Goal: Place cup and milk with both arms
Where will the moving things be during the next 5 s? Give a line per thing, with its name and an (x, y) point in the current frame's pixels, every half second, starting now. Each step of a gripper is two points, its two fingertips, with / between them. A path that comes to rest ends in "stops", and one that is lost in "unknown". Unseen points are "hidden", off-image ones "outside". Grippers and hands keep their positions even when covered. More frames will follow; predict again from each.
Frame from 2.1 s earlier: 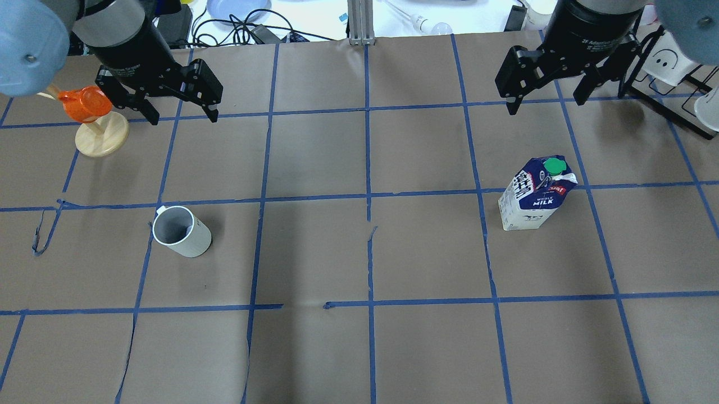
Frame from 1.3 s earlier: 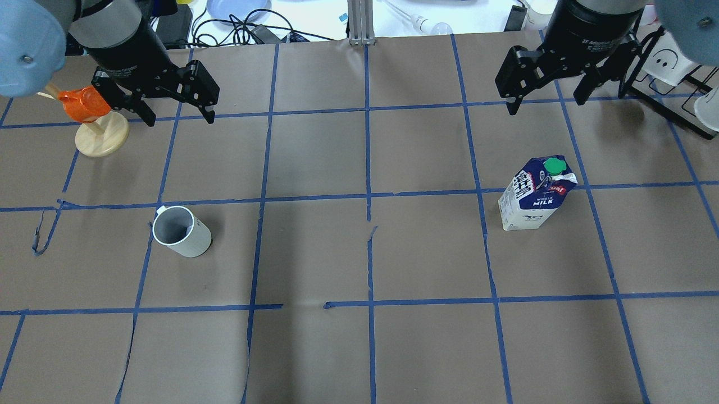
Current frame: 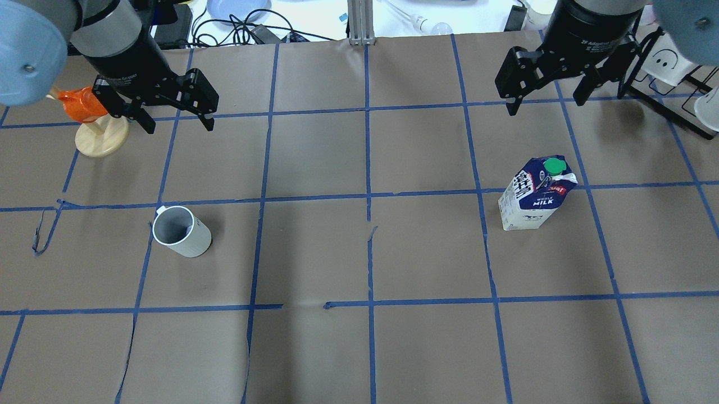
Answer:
robot's left gripper: (156, 130)/(210, 127) (157, 131)/(211, 128) (152, 133)/(206, 129) (110, 168)/(160, 155) (112, 205)/(157, 189) (129, 224)/(171, 208) (139, 233)/(177, 218) (144, 228)/(172, 215) (134, 230)/(175, 211) (115, 233)/(160, 216) (122, 242)/(166, 224)

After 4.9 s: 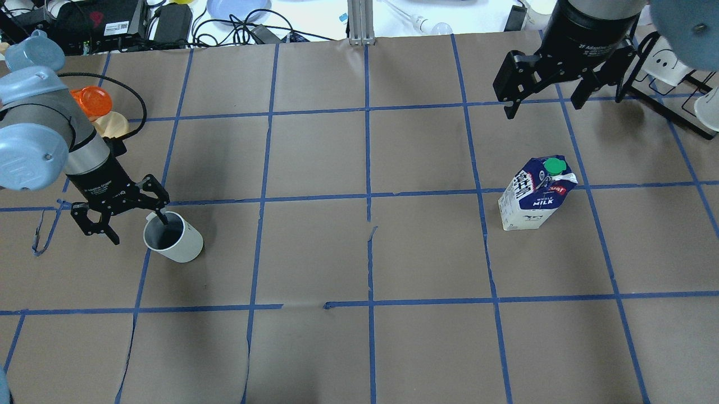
white mug: (173, 237) (173, 237) (177, 234) (194, 184) (225, 136) (274, 116) (333, 111) (358, 117) (360, 120) (359, 127) (359, 127)
blue and white milk carton: (535, 195) (535, 195) (535, 195) (535, 195) (535, 195) (535, 195) (538, 194) (536, 182) (525, 159) (468, 105) (419, 102)
robot's left gripper: (120, 241)/(165, 222) (133, 245)/(167, 230) (154, 238)/(157, 237) (162, 192)/(164, 191) (206, 139)/(208, 137) (273, 123)/(274, 122) (321, 120)/(322, 119) (351, 127)/(351, 125) (354, 132)/(358, 124) (334, 133)/(351, 107) (253, 112)/(289, 90)
robot's right gripper: (510, 113)/(572, 105) (510, 113)/(571, 105) (511, 113)/(572, 105) (528, 117)/(587, 111) (526, 148)/(576, 141) (527, 173)/(573, 167) (538, 177)/(561, 174) (536, 162)/(555, 159) (516, 123)/(535, 121) (467, 82)/(485, 82) (416, 81)/(432, 81)

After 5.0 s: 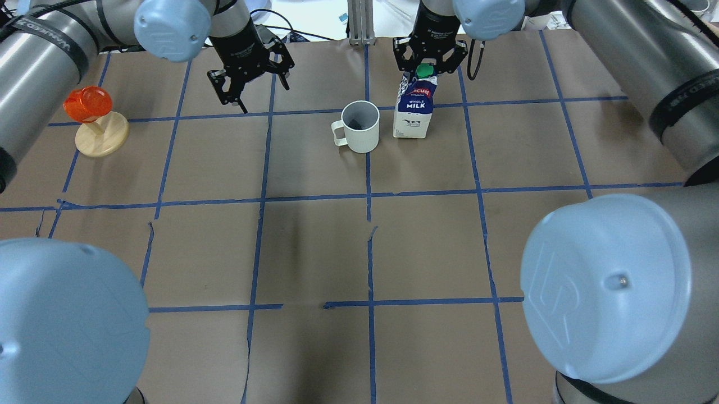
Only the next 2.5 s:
blue and white milk carton: (415, 102) (404, 110) stops
robot's left gripper: (247, 110)/(284, 89) (180, 92)/(225, 75) (154, 94)/(204, 78) (141, 95)/(195, 80) (137, 116)/(193, 103) (135, 124)/(193, 112)
robot's right gripper: (413, 81)/(430, 82) (398, 90)/(414, 91) (394, 86)/(428, 86) (421, 55)/(473, 55) (466, 88)/(524, 83) (477, 112)/(537, 106)

